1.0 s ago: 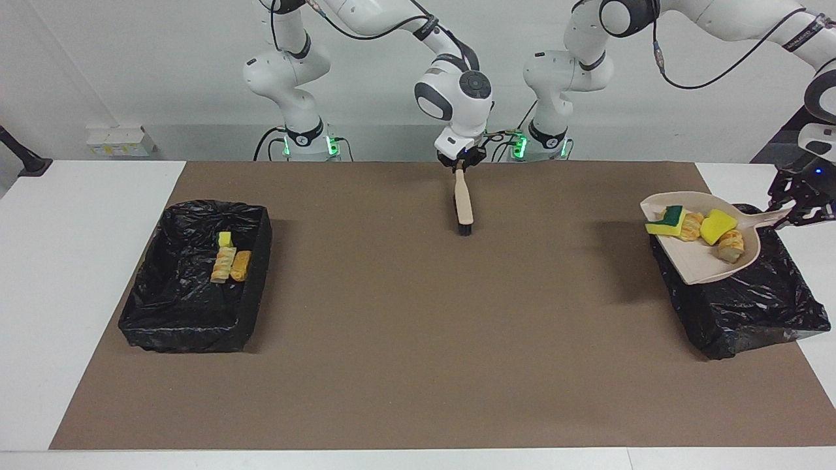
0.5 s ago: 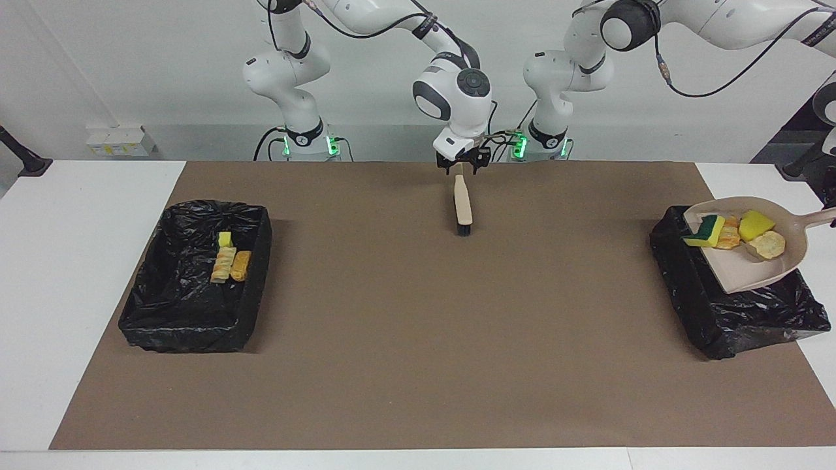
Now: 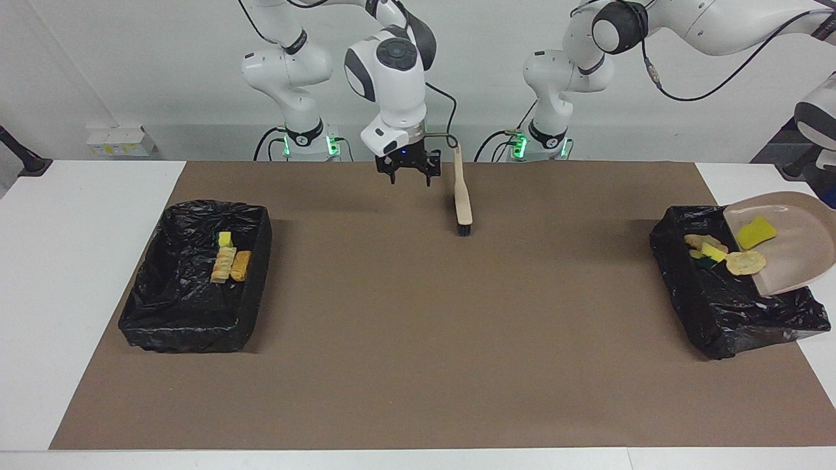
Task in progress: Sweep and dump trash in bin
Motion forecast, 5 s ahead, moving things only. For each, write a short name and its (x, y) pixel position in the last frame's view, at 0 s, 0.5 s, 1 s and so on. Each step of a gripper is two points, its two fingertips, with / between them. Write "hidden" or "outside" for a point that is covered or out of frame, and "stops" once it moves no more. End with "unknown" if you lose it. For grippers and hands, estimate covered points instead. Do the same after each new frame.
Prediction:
beige dustpan: (786, 242) (814, 233) (768, 246) (720, 260) (643, 285) (566, 314) (510, 325) (479, 322) stops
yellow sponge piece: (755, 232) (756, 250) (761, 254) stops
robot's left gripper: outside outside outside (811, 223)/(818, 237) (709, 244)/(717, 256) (599, 258)/(612, 266) (511, 265)/(525, 267) (475, 266)/(488, 268) (487, 262)/(524, 264) (563, 257)/(604, 254) (654, 216)/(696, 214)
robot's right gripper: (396, 182)/(429, 184) (323, 172)/(364, 175) (287, 158)/(332, 162) (255, 163)/(301, 168) (242, 167)/(289, 173) (232, 166)/(278, 172) stops

